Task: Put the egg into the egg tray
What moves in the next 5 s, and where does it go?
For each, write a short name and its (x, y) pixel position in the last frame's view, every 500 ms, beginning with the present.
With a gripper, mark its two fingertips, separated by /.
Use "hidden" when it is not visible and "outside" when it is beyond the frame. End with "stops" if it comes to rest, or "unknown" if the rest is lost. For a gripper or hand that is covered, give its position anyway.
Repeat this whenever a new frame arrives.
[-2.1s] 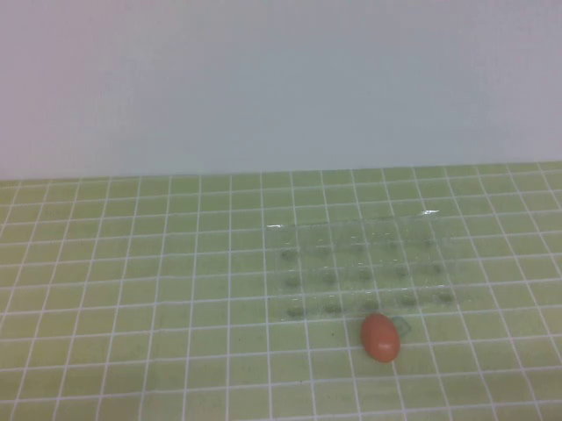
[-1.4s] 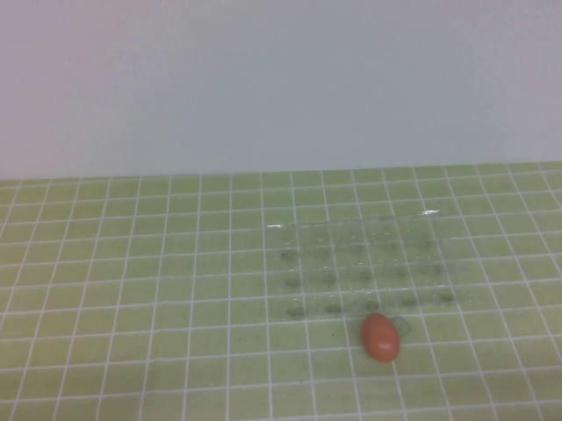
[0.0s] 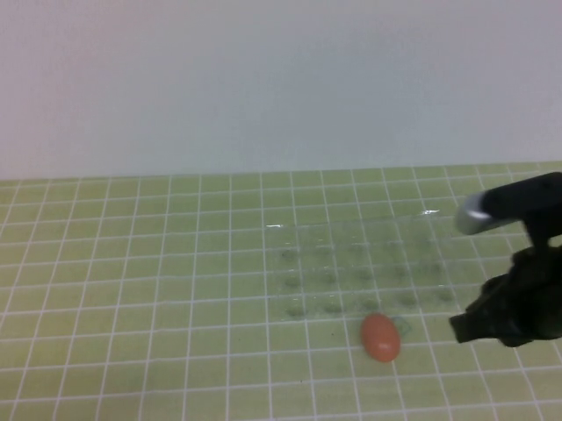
brown egg: (380, 337) (380, 337) (380, 337) (380, 337) (373, 320) (361, 293) (325, 261) (316, 255) (326, 255) (336, 268) (331, 278)
robot's right gripper: (476, 315)/(486, 312) (367, 339)/(409, 324) (353, 333)/(393, 317) (353, 339)/(392, 322) (357, 337)/(386, 322) (348, 311)/(377, 297) (297, 261)/(325, 244) (299, 264)/(327, 249) (314, 254)/(343, 241) (318, 263)/(347, 250) (316, 282)/(343, 267)

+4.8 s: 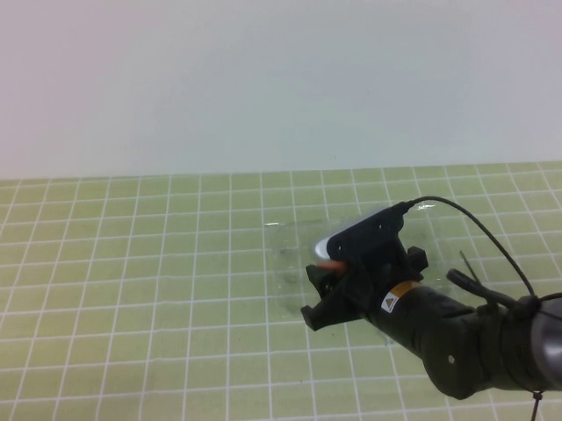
brown egg: (332, 275) (331, 282) (332, 284) (334, 288) stops
robot's right gripper: (315, 273)/(344, 258) (315, 280)/(343, 265) (316, 282)/(344, 267) (315, 287)/(346, 269) (311, 242)/(349, 222) (379, 123)/(381, 121) (470, 125)/(470, 125) outside outside outside outside

